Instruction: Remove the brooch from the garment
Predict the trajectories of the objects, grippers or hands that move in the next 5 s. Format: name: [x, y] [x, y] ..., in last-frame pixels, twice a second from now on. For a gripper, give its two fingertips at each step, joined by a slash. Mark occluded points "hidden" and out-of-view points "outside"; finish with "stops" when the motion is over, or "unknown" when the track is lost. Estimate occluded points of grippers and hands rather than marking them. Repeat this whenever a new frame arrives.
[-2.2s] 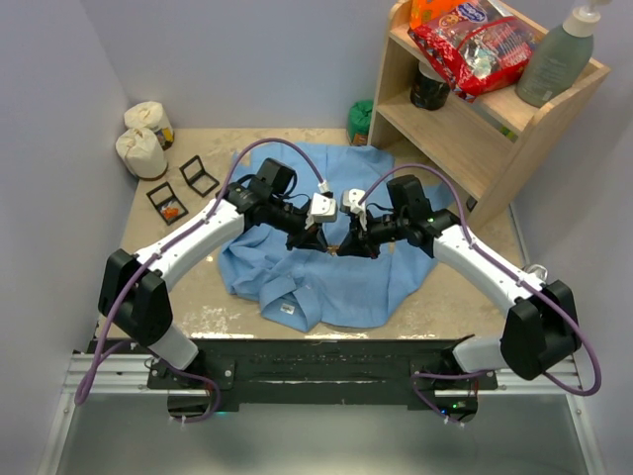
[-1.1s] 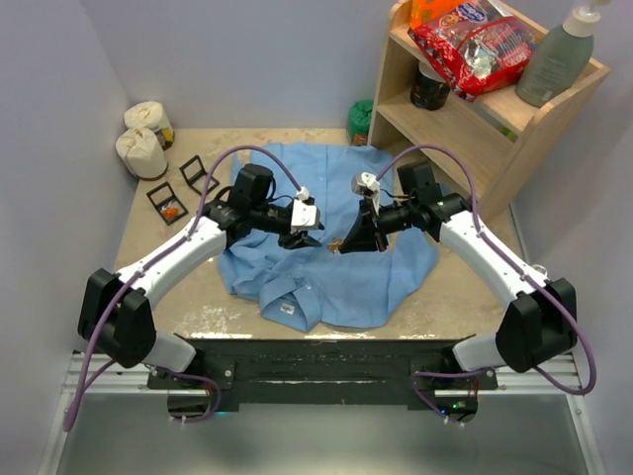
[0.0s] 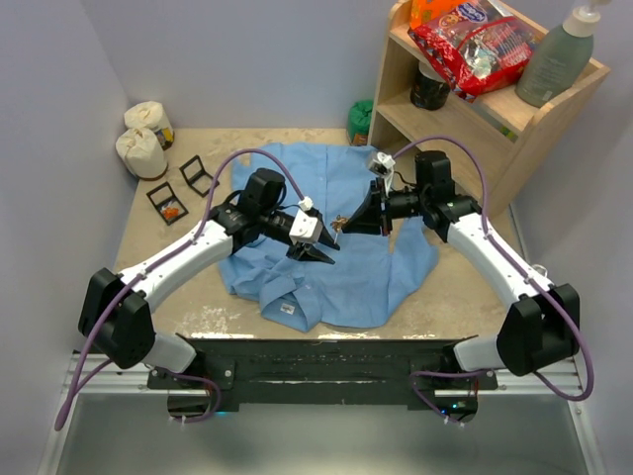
small gold brooch: [339, 224] [338, 225] [342, 233] [340, 249] [339, 260] [340, 260] [340, 253] [342, 249] stops
robot's left gripper: [340, 249]/[335, 261] [344, 250]/[339, 263] [349, 242]/[345, 255] [348, 244]/[344, 257] [348, 241]/[344, 253] [334, 236]/[333, 247] [338, 244]/[335, 257] [340, 248]/[338, 261] [335, 233]/[333, 251] [342, 244]/[340, 260] [347, 243]/[346, 259]
robot's right gripper: [343, 228]/[343, 228] [341, 230]/[341, 230] [340, 240]/[341, 240] [342, 254]/[342, 254] [340, 265]/[340, 265] [343, 263]/[343, 263] [344, 258]/[344, 258] [344, 255]/[344, 255] stops

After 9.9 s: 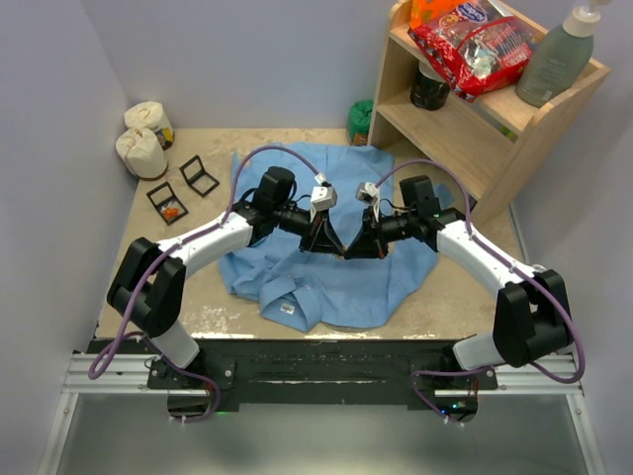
robot's left gripper: [344, 250]/[344, 252] [343, 252]/[343, 254] [343, 253]/[342, 254] [343, 252]/[343, 256] [336, 238]/[335, 246] [335, 239]/[334, 248] [338, 248]/[337, 256] stops

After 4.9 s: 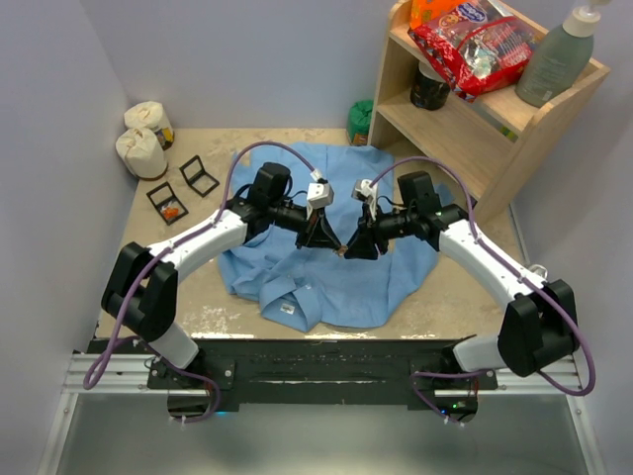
small gold brooch: [342, 250] [320, 231] [301, 215] hidden hidden hidden hidden hidden hidden hidden hidden
robot's left gripper: [340, 246]/[340, 246] [324, 228]/[324, 228] [294, 210]/[294, 210] [252, 191]/[253, 192] [222, 180]/[222, 180] [210, 172]/[210, 172] [203, 173]/[203, 173] [201, 175]/[201, 175] [200, 176]/[201, 176] [199, 176]/[207, 183] [204, 177]/[214, 185]
robot's right gripper: [345, 255]/[347, 246] [351, 252]/[358, 231] [356, 249]/[369, 222] [361, 258]/[373, 231] [366, 254]/[381, 226] stops

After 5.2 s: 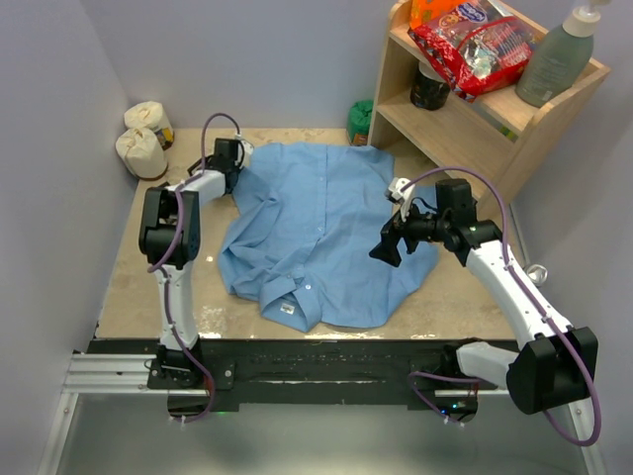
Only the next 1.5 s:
robot's left gripper: [205, 177]/[216, 184] [206, 173]/[219, 180] [208, 157]/[238, 171] [226, 151]/[254, 176]
robot's right gripper: [370, 253]/[385, 226] [371, 253]/[386, 226] [375, 249]/[392, 223] [405, 217]/[436, 191]

